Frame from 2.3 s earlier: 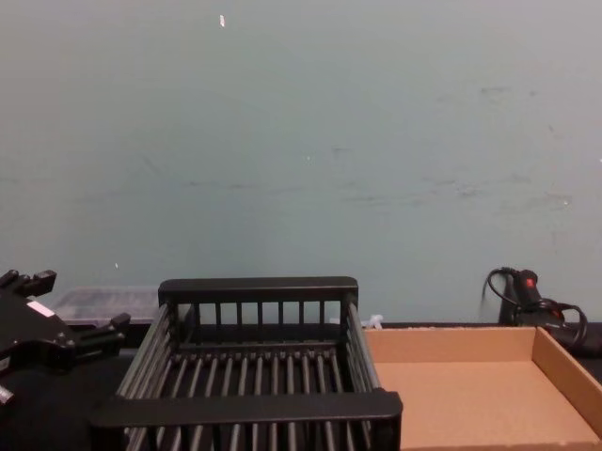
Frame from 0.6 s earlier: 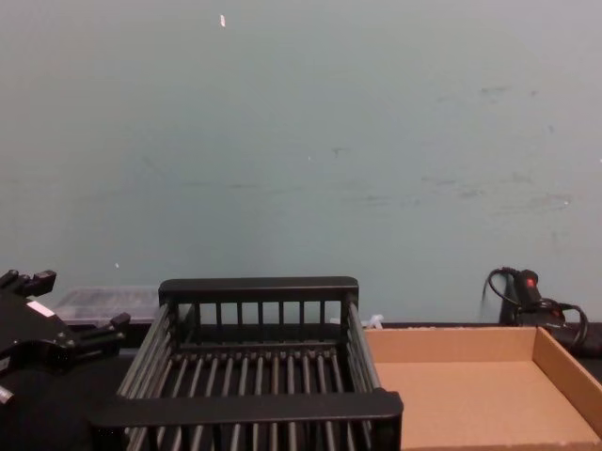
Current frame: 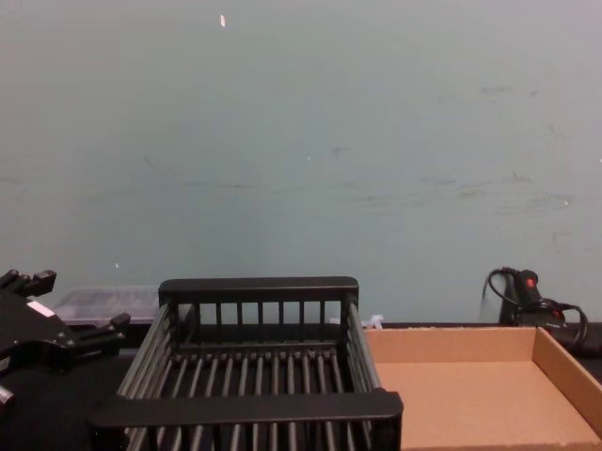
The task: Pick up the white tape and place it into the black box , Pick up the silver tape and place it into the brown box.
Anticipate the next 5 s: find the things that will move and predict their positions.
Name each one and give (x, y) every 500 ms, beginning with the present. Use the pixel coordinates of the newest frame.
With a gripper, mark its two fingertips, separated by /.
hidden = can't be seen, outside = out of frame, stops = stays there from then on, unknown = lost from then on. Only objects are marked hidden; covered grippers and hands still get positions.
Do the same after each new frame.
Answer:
silver tape roll: hidden hidden hidden (600, 436) (600, 406) (587, 374) (566, 355) (537, 340) (516, 343) (498, 343) (500, 349)
right gripper: outside outside outside outside outside outside (580, 331)/(594, 325) (553, 321)/(566, 316) (530, 323)/(545, 318) (511, 323)/(525, 318) (510, 323)/(528, 316)

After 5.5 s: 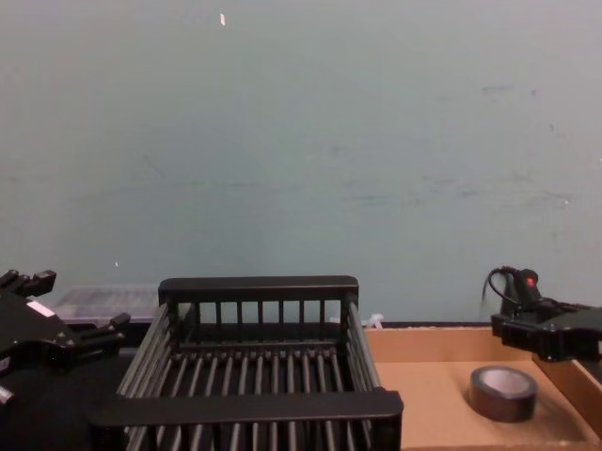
right gripper: (495, 325)/(546, 307) (486, 329)/(546, 307) (483, 331)/(546, 308) (483, 337)/(548, 317) (485, 352)/(552, 327) (504, 406)/(568, 362) (563, 418)/(600, 390) outside outside outside outside

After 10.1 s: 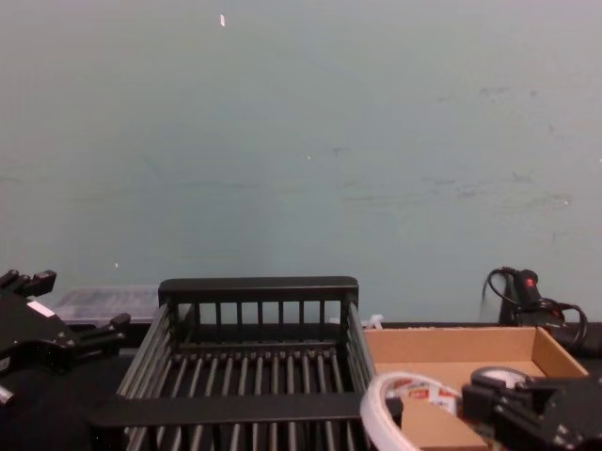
white tape roll: (434, 428) (416, 390) (392, 358) (359, 336) (326, 314) (311, 308) (300, 304) (290, 301) (293, 328) (299, 363) (302, 377)
right gripper: (466, 403)/(478, 393) (443, 364)/(456, 355) (417, 334)/(430, 324) (386, 315)/(399, 306) (355, 296)/(367, 288) (340, 290)/(352, 283) (329, 287)/(340, 280) (317, 284)/(328, 278) (305, 288)/(334, 273) (292, 292)/(345, 268) (290, 293)/(354, 265)

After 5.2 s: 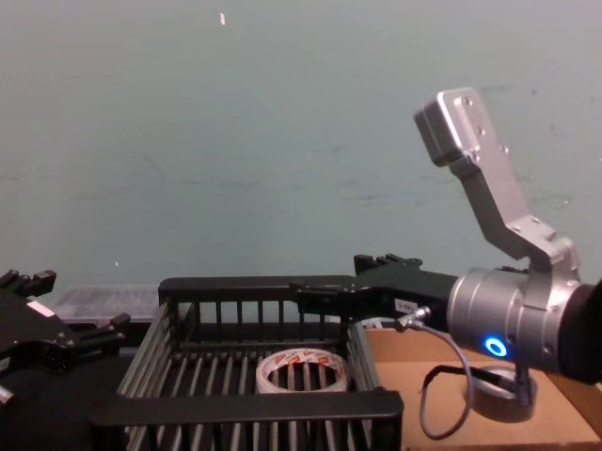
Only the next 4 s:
right gripper: (293, 292)/(357, 264) (308, 284)/(373, 259) (345, 281)/(415, 259) (383, 284)/(457, 265) (421, 310)/(497, 292) (460, 335)/(538, 318) (483, 354)/(563, 339) (483, 360)/(565, 346) (483, 359)/(565, 345)

